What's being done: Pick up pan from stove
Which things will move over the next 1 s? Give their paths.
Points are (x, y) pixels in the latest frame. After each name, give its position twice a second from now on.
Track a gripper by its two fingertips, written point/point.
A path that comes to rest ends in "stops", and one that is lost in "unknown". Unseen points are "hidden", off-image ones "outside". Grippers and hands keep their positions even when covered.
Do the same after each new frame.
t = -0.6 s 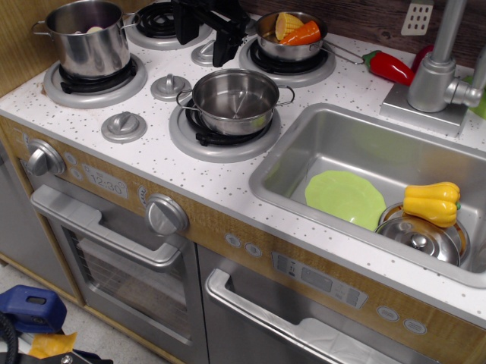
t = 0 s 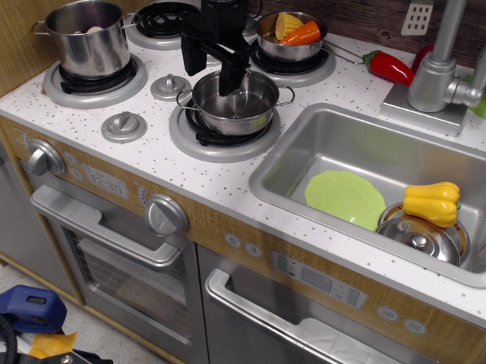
black robot gripper: (191, 74)/(225, 95) (200, 86)/(215, 95) (203, 80)/(211, 84)

